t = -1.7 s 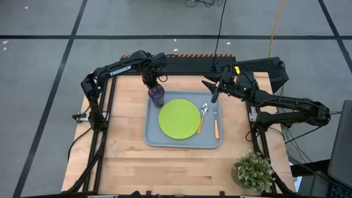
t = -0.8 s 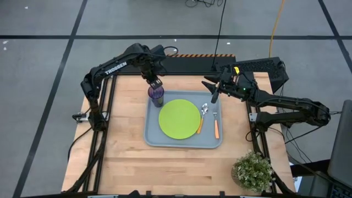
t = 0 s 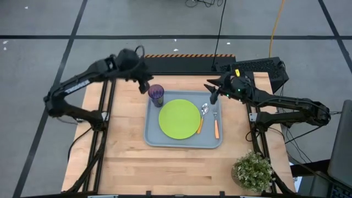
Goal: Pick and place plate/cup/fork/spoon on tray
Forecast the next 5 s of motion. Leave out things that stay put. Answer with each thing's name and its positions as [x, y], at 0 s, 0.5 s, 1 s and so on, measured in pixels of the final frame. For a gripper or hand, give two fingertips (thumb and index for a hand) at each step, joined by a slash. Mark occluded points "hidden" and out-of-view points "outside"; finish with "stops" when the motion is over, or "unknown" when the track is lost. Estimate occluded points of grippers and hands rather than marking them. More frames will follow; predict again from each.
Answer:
purple plastic cup: [157, 96] [156, 96] [155, 96] [155, 95] [156, 94] [155, 95] [157, 94] [157, 94] [158, 94] [161, 93] [165, 97]
robot's left gripper: [152, 76]/[153, 78] [150, 88]/[151, 90] [147, 84]/[148, 86] [143, 81]/[145, 83] [142, 78]/[143, 79] [144, 81]/[145, 82] [142, 89]/[143, 90] [145, 87]/[145, 88] [147, 87]/[147, 88] [147, 88]/[147, 89] [150, 90]/[151, 91]
robot's right gripper: [204, 84]/[207, 80] [212, 84]/[215, 81] [210, 84]/[214, 81] [210, 82]/[214, 79] [206, 82]/[209, 79] stops

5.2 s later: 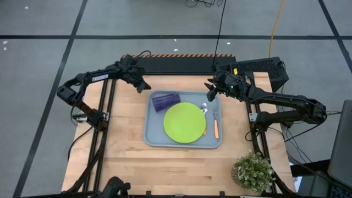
purple plastic cup: [166, 102] [165, 101] [165, 101] [165, 101] [166, 100] [168, 98] [168, 98] [169, 98] [169, 97] [165, 95] [156, 93]
orange-handled spoon: [204, 119] [204, 119] [204, 119] [204, 119] [204, 119] [204, 119] [204, 119] [204, 119] [204, 119] [203, 115] [201, 112]
orange-handled fork: [216, 122] [216, 122] [216, 122] [216, 122] [216, 122] [216, 122] [216, 122] [216, 122] [216, 122] [214, 118] [212, 114]
robot's left gripper: [150, 88]/[151, 89] [143, 93]/[143, 95] [147, 96]/[147, 99] [151, 91]/[150, 101] [154, 89]/[155, 100] [155, 93]/[155, 95] [154, 95]/[154, 98] [159, 90]/[158, 99] [162, 88]/[162, 92] [155, 87]/[155, 88] [147, 87]/[147, 87]

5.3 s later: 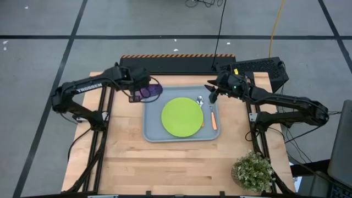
purple plastic cup: [149, 91] [149, 93] [151, 89] [154, 91] [156, 92] [153, 93] [150, 93] [147, 95] [145, 98] [145, 106] [141, 109]
robot's left gripper: [138, 84]/[138, 84] [142, 85]/[142, 85] [142, 81]/[142, 81] [145, 86]/[145, 86] [147, 88]/[147, 89] [143, 84]/[144, 85] [141, 90]/[141, 91] [139, 92]/[139, 92] [136, 94]/[136, 94] [135, 101]/[135, 101] [132, 99]/[132, 99]
robot's right gripper: [205, 85]/[207, 81] [204, 86]/[207, 83] [203, 88]/[206, 84] [203, 88]/[205, 84] [187, 105]/[188, 100] [172, 116]/[172, 111] [181, 108]/[181, 103] [183, 106]/[183, 100] stops

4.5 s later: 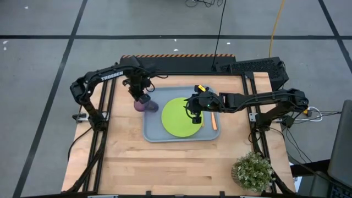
purple plastic cup: [145, 106] [141, 109] [136, 112] [127, 124] [125, 126] [125, 122] [121, 125] [120, 125] [125, 113] [135, 98] [144, 88]
robot's left gripper: [135, 101]/[135, 101] [132, 99]/[132, 99] [125, 109]/[125, 109] [116, 121]/[116, 121] [115, 123]/[115, 124] [113, 122]/[117, 125] [112, 116]/[115, 119] [112, 115]/[114, 119] [116, 114]/[116, 114] [127, 87]/[127, 88] [142, 80]/[142, 80]

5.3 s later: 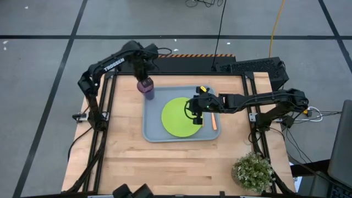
robot's left gripper: [141, 82]/[141, 82] [144, 83]/[144, 83] [145, 87]/[145, 87] [145, 81]/[146, 83] [143, 80]/[144, 82] [134, 64]/[136, 66] [133, 83]/[134, 85] [144, 97]/[145, 99] [148, 114]/[148, 116] [146, 118]/[146, 121] [146, 118]/[146, 120]
robot's right gripper: [186, 107]/[187, 102] [185, 107]/[186, 101] [185, 106]/[186, 101] [185, 107]/[186, 101] [185, 106]/[186, 101] [189, 99]/[190, 94] [195, 93]/[197, 89] [210, 88]/[213, 84] [213, 78]/[217, 74] [202, 69]/[204, 65] [199, 78]/[200, 74]

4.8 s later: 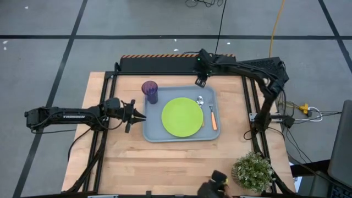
gray tray: [181, 113] [181, 113] [181, 113] [181, 114] [180, 115] [179, 116] [178, 118] stops
orange-handled spoon: [201, 112] [201, 112] [201, 112] [201, 112] [201, 113] [200, 116] [199, 118] stops
orange-handled fork: [212, 114] [212, 114] [212, 114] [212, 115] [212, 117] [211, 119] [210, 122] stops
operator's hand: [219, 192]/[226, 186] [213, 192]/[220, 186] [209, 192]/[216, 186] [210, 193]/[216, 188] [211, 194]/[217, 190] [212, 196]/[218, 191] [211, 197]/[217, 194] [212, 197]/[218, 195] outside outside outside
robot's left gripper: [146, 118]/[146, 120] [146, 118]/[145, 121] [145, 119]/[145, 121] [145, 119]/[145, 121] [145, 119]/[145, 121] [145, 120]/[145, 122] [145, 125]/[145, 127] [145, 127]/[144, 129] [145, 128]/[144, 130] [144, 126]/[143, 128] [139, 117]/[139, 119]
robot's right gripper: [200, 76]/[202, 72] [200, 77]/[201, 73] [195, 81]/[197, 77] [196, 84]/[197, 80] [196, 86]/[198, 83] [197, 88]/[199, 84] [196, 90]/[198, 86] [197, 91]/[199, 87] [198, 84]/[200, 80] [199, 79]/[201, 75] [202, 85]/[204, 82]

